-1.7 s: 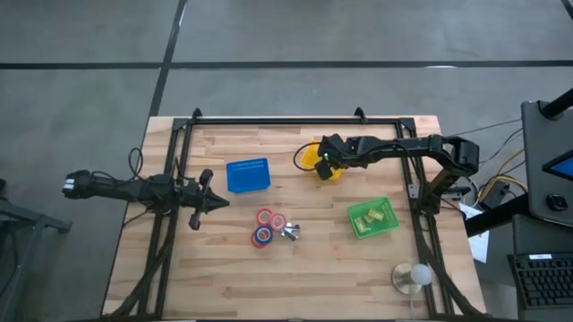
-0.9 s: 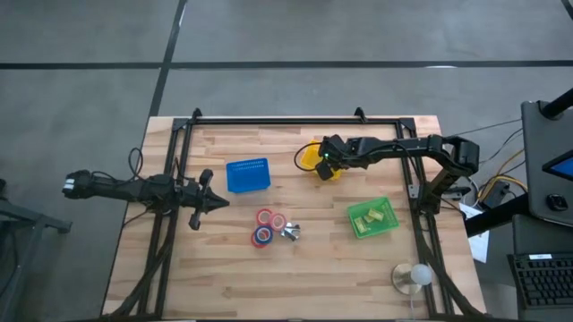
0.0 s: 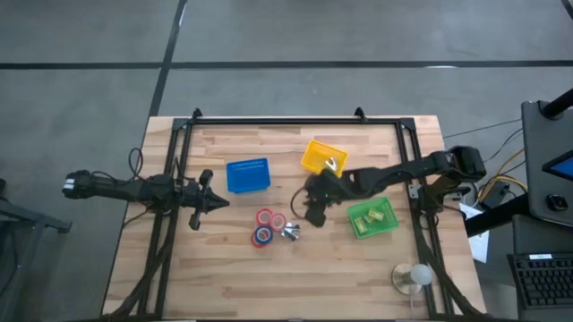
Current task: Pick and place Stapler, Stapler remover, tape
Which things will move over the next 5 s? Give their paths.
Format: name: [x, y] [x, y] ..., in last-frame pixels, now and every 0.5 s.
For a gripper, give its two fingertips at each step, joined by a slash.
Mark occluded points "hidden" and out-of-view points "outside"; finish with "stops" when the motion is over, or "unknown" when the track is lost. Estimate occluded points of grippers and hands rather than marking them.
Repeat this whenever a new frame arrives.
black and silver mini stapler: [292, 230] [292, 230] [292, 229] [293, 227] [293, 225] [291, 217] [312, 177] hidden hidden hidden hidden
robot's right gripper: [304, 203]/[306, 198] [295, 225]/[297, 216] [296, 227]/[298, 222] [296, 230]/[296, 227] [295, 228]/[295, 228] [299, 217]/[299, 217] [321, 178]/[321, 178] [329, 156]/[329, 156] [325, 157]/[325, 157] stops

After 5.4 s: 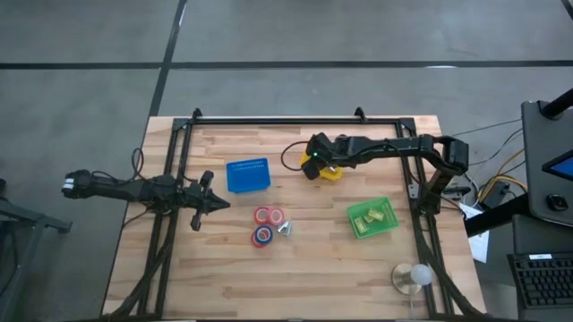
pale green and silver mini stapler: [286, 228] [286, 228] [286, 228] [286, 228] [286, 227] [288, 226] [288, 226] [290, 216] [304, 186] hidden hidden
robot's right gripper: [315, 159]/[319, 156] [297, 191]/[298, 186] [290, 231]/[288, 224] [287, 237]/[285, 232] [288, 235]/[287, 232] [290, 235]/[289, 232] [290, 233]/[290, 233] [288, 221]/[288, 221] [302, 191]/[302, 191] [310, 168]/[310, 168] [315, 159]/[315, 159]

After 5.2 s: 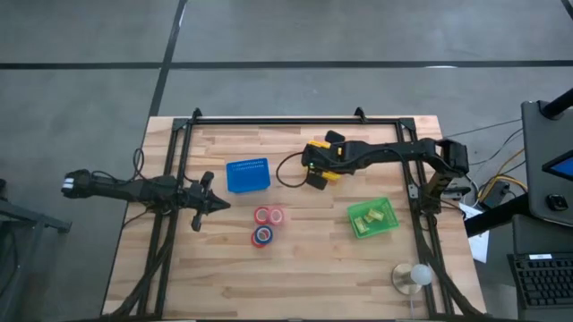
robot's left gripper: [229, 206]/[229, 206] [229, 206]/[229, 206] [229, 206]/[229, 206] [229, 206]/[229, 206] [229, 206]/[229, 206] [229, 206]/[229, 206] [229, 206]/[229, 207] [229, 206]/[229, 207] [229, 206]/[229, 207] [230, 203]/[230, 204] [222, 181]/[222, 181]
robot's right gripper: [317, 158]/[317, 158] [319, 162]/[319, 162] [318, 163]/[318, 163] [320, 164]/[320, 164] [315, 165]/[319, 159] [306, 175]/[307, 172] [314, 195]/[314, 195] [343, 204]/[343, 204] [356, 202]/[356, 202] [357, 204]/[357, 204] [362, 200]/[362, 200]

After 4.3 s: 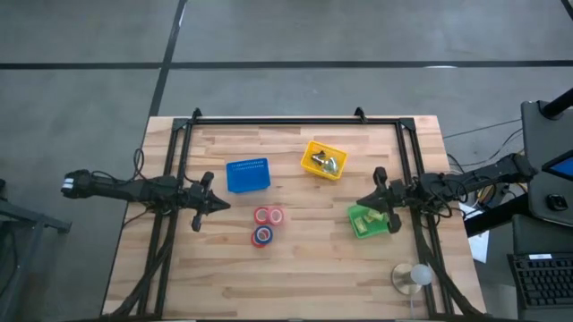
robot's left gripper: [229, 206]/[229, 207] [226, 192]/[226, 193] [230, 175]/[230, 177] [260, 182]/[265, 190] [273, 203]/[281, 209] [265, 206]/[274, 212] [267, 203]/[276, 211] [272, 205]/[281, 216] [267, 205]/[273, 212] [269, 208]/[271, 209] [265, 185]/[266, 187]

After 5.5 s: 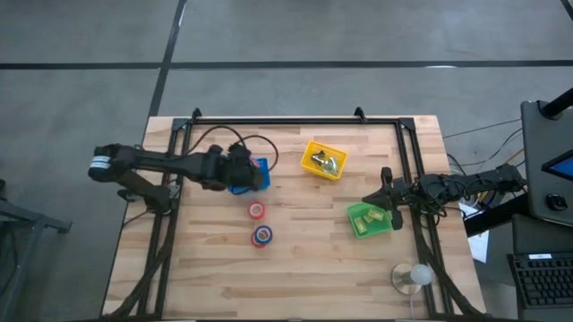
pink tape roll: [252, 167] [254, 168] [257, 169] hidden hidden hidden hidden [258, 177] stops
robot's left gripper: [244, 159]/[246, 160] [248, 166]/[251, 167] [252, 165]/[254, 166] [254, 172]/[256, 173] [255, 172]/[258, 173] [256, 168]/[264, 172] [270, 181]/[275, 189] [270, 218]/[270, 229] [265, 221]/[266, 232] stops

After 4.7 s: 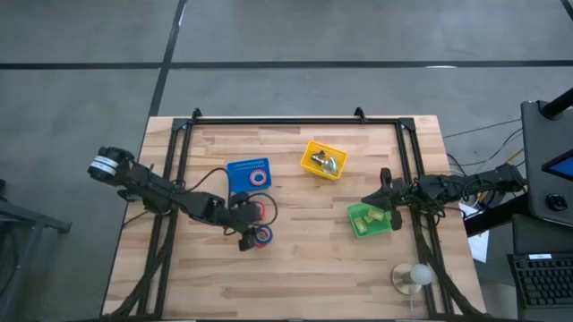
blue tape roll: [263, 234] [262, 235] [262, 235] [263, 221] [266, 198] [265, 182] [259, 175] stops
robot's left gripper: [263, 220]/[265, 230] [263, 222]/[264, 229] [263, 225]/[264, 230] [265, 227]/[265, 229] [275, 202]/[276, 204] [255, 164]/[257, 166] [249, 165]/[252, 166] [251, 165]/[253, 166] [253, 167]/[255, 168] [255, 169]/[257, 170] [257, 168]/[260, 169]

